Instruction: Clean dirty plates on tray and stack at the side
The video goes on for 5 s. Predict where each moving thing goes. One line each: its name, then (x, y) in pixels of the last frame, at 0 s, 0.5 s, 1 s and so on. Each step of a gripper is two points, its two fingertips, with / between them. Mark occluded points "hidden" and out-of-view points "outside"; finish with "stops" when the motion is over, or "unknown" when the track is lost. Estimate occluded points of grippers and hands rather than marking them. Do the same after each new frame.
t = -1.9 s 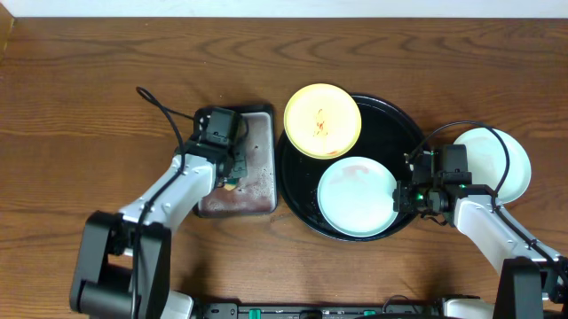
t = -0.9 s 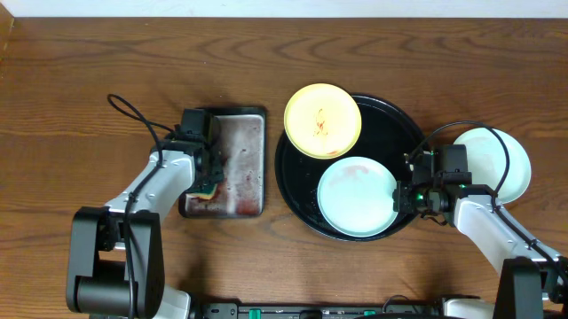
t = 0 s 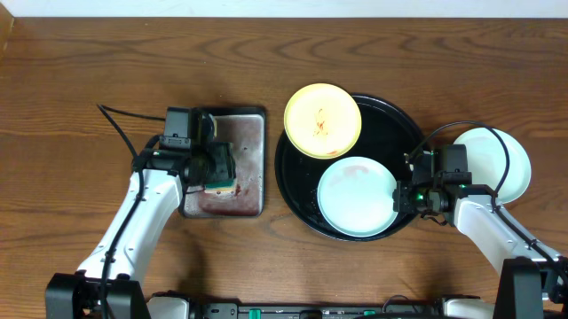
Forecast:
pale green plate: (358, 197) (359, 191) (372, 169) (377, 150) (385, 143) (417, 149) (445, 155) (474, 161) (491, 165) stops
robot's left gripper: (209, 170)/(234, 166) (208, 182)/(233, 178) stops
robot's right gripper: (394, 196)/(394, 196) (399, 184)/(399, 184) (424, 160)/(424, 160) (399, 140)/(399, 140) (404, 135)/(404, 135) (473, 153)/(473, 153) (514, 193)/(514, 193) (487, 133)/(500, 152) (389, 114)/(424, 114) (358, 105)/(378, 104) (357, 119)/(357, 119)

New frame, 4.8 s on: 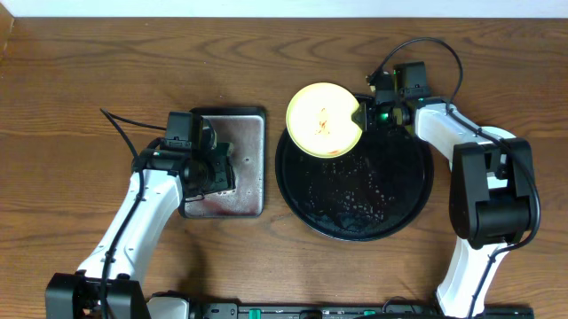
yellow plate: (324, 121) (341, 131) (344, 175) stops
green and yellow sponge: (220, 170) (220, 170) (220, 170) (221, 169) (230, 165) (225, 138) (221, 119) (217, 110) (203, 95) (196, 94) (196, 94)
robot's left gripper: (208, 181)/(233, 177) (209, 178)/(234, 174) (206, 160)/(231, 156) (216, 167)/(224, 166) (231, 163)/(232, 163) (224, 137)/(226, 137) (218, 118)/(220, 119) (217, 112)/(219, 113) (198, 97)/(200, 96) stops
robot's right gripper: (354, 117)/(360, 117) (380, 126)/(380, 126) (381, 168)/(381, 168) stops

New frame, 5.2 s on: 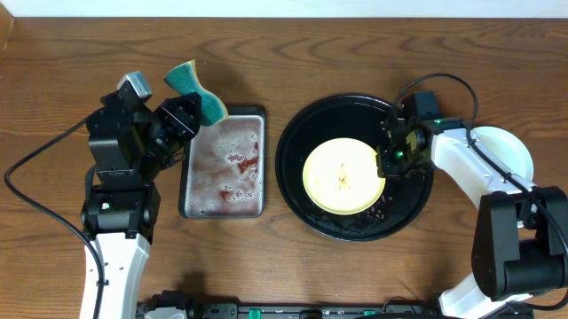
yellow plate: (343, 176) (343, 175) (343, 175) (343, 176) (343, 178) (343, 180) (343, 181) (343, 182) (343, 183) (351, 167) (360, 151)
green and yellow sponge: (196, 94) (211, 123) (256, 156) (303, 146) (324, 158) (344, 170) (346, 175) (307, 165) (247, 149) (242, 154) (237, 159)
robot's left gripper: (194, 96)/(196, 95) (215, 130)/(217, 129) (244, 145)/(246, 145) (329, 150)/(331, 151) (345, 180)/(347, 181) (327, 157)/(329, 157) (348, 181)/(350, 181) (312, 154)/(315, 154) (246, 145)/(248, 144) (223, 158)/(236, 156) (217, 167)/(243, 165)
robot's right gripper: (380, 170)/(380, 170) (380, 170)/(380, 170) (380, 170)/(380, 170) (380, 173)/(380, 173) (379, 179)/(379, 179) (378, 180)/(378, 180) (378, 180)/(378, 180) (376, 179)/(379, 179) (376, 175)/(376, 175) (394, 157)/(394, 157) (418, 135)/(418, 135)

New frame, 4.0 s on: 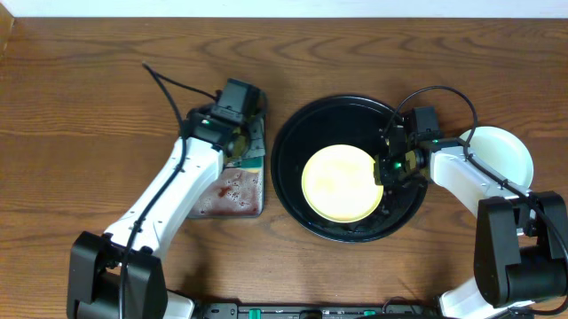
yellow plate: (343, 183) (351, 167) (360, 151) (367, 135) (367, 126) (367, 116) (398, 125) (449, 147) (491, 164) stops
green and yellow sponge: (247, 149) (242, 154) (237, 159) (233, 163) stops
robot's left gripper: (246, 145)/(248, 144) (223, 158)/(236, 156) (217, 167)/(243, 165) (216, 169)/(243, 166) (215, 169)/(243, 166) (215, 169)/(244, 166) (215, 169)/(243, 166) (215, 170)/(243, 167) (215, 169)/(244, 166) (192, 191)/(223, 181) (181, 202)/(216, 194)
robot's right gripper: (376, 175)/(376, 175) (394, 157)/(394, 157) (418, 135)/(418, 135) (390, 125)/(390, 125) (382, 115)/(382, 115) (386, 114)/(386, 114) (455, 133)/(455, 133) (509, 179)/(509, 179) (506, 164)/(519, 187) (383, 163)/(419, 165) (390, 167)/(433, 164)

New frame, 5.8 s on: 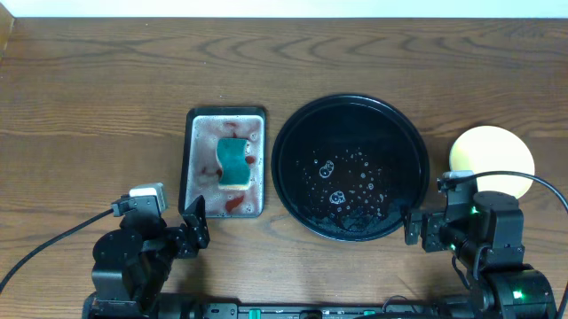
robot's left gripper: (163, 200)/(202, 198) (163, 200)/(202, 198) (163, 200)/(202, 198) (163, 200)/(202, 198) (163, 200)/(202, 198) (162, 206)/(201, 203) (162, 181)/(199, 181) (166, 180)/(204, 181) stops
robot's right gripper: (402, 208)/(448, 203) (408, 198)/(457, 191) (410, 179)/(461, 170) (403, 186)/(450, 178) stops

